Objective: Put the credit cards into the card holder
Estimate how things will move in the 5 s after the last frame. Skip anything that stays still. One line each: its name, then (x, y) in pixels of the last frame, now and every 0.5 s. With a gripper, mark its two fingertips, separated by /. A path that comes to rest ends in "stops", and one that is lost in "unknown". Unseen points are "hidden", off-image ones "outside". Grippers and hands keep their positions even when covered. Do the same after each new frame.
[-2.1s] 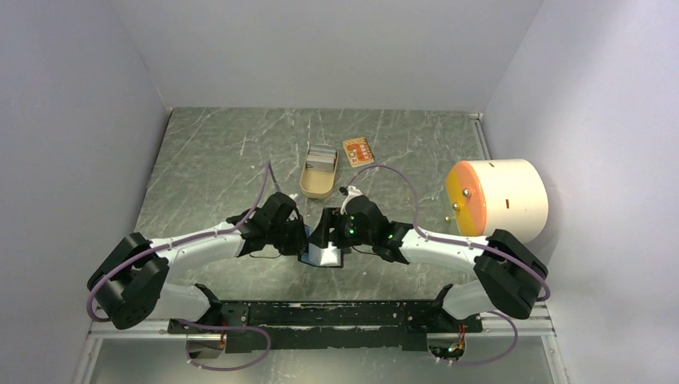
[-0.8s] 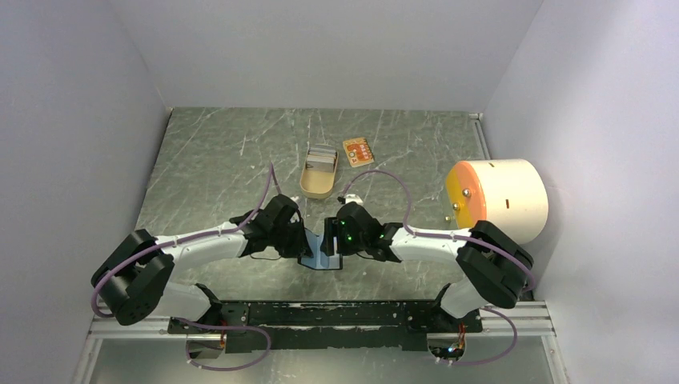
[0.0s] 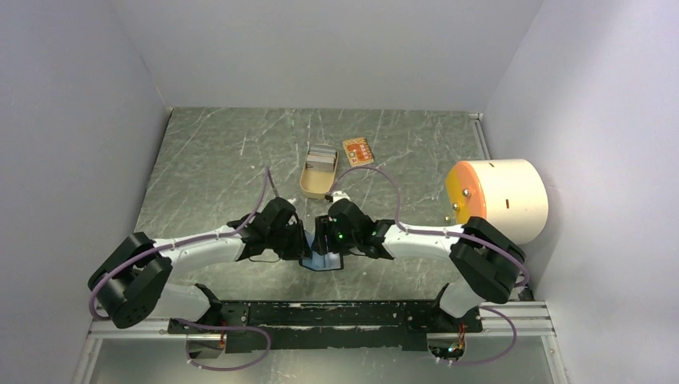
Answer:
robot's right gripper: (313, 247)/(327, 244) (309, 258)/(317, 256) (300, 257)/(307, 254) (302, 261)/(308, 259) (305, 228)/(317, 222) (320, 169)/(338, 159) (318, 166)/(330, 147) (321, 170)/(328, 151) (323, 166)/(329, 149) (324, 163)/(329, 149) (323, 157)/(326, 150)

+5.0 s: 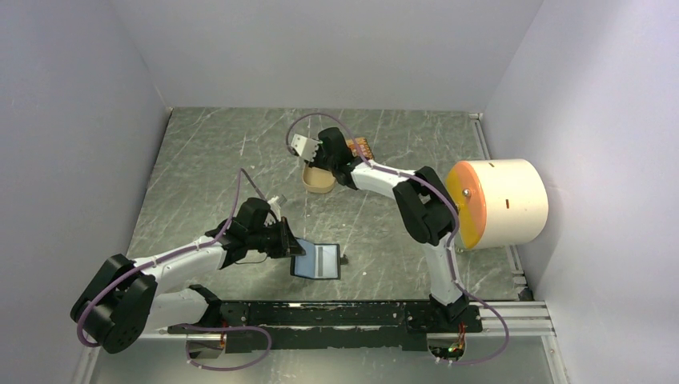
silver printed credit card: hidden hidden (328, 161) (333, 205) (333, 229) (331, 241) (331, 246) (330, 249) stops
robot's right gripper: (324, 156)/(326, 151) (324, 150)/(324, 149) (330, 158)/(330, 158) (340, 212)/(340, 212) (339, 235)/(339, 235) (331, 249)/(333, 250) (335, 255)/(336, 255) (332, 257)/(333, 257) (330, 262)/(331, 262) stops

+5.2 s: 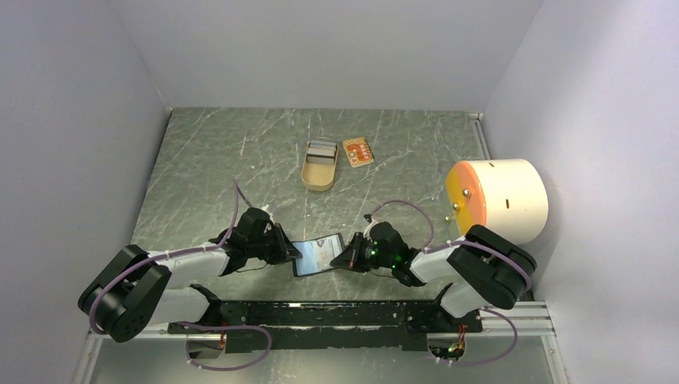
silver printed credit card: (329, 251) (328, 251) (326, 252) (322, 254) (322, 253) (323, 253) (323, 253) (321, 255) stops
robot's right gripper: (332, 263)/(332, 263) (331, 263)/(331, 263) (328, 265)/(328, 265) (325, 265)/(325, 265) (326, 261)/(334, 262) (318, 255)/(326, 256) (317, 250)/(325, 252) (315, 248)/(325, 250) (314, 251)/(320, 252) (312, 253)/(318, 254) (325, 250)/(332, 250)

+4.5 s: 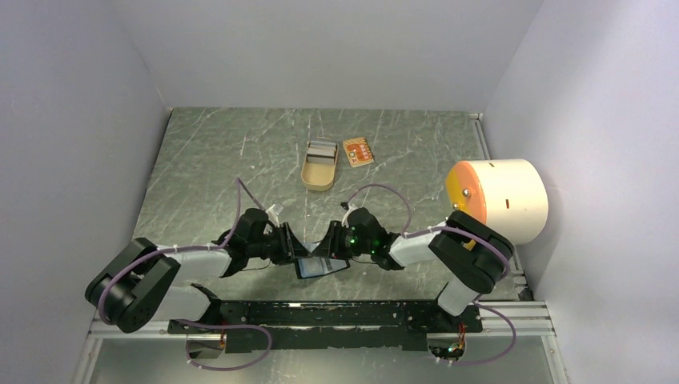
robot's right gripper: (313, 253)/(319, 254) (326, 250)/(333, 250) (332, 248)/(339, 248) (331, 249)/(338, 249) (333, 250)/(340, 249) (336, 228)/(345, 227) (323, 251)/(326, 251) (313, 254)/(318, 253) (324, 203)/(336, 198) (328, 158)/(341, 148) (321, 160)/(329, 144)

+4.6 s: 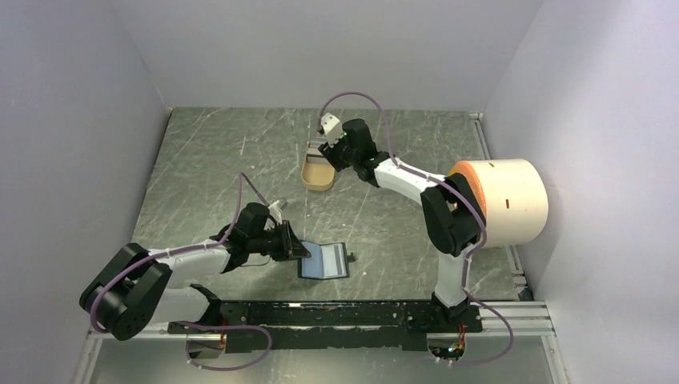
grey credit card with black stripe: (320, 158) hidden hidden hidden hidden hidden hidden hidden hidden (332, 177) (335, 223)
robot's right gripper: (329, 158)/(340, 147) (322, 161)/(329, 144) (322, 164)/(327, 146) (323, 159)/(327, 146) (323, 158)/(327, 144) (323, 152)/(328, 139) (323, 150)/(327, 140) (323, 147)/(325, 142) (326, 155)/(326, 155) (343, 173)/(343, 173) (336, 232)/(336, 232)

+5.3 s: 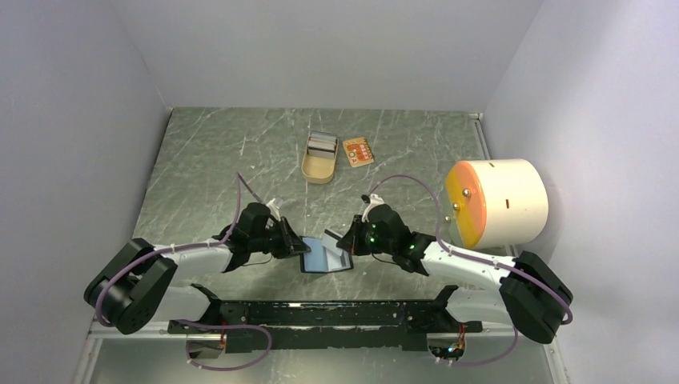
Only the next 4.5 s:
robot's right gripper: (338, 244)/(338, 244) (339, 246)/(339, 246) (336, 250)/(342, 250) (334, 258)/(340, 257) (335, 259)/(336, 258) (332, 259)/(332, 259) stops

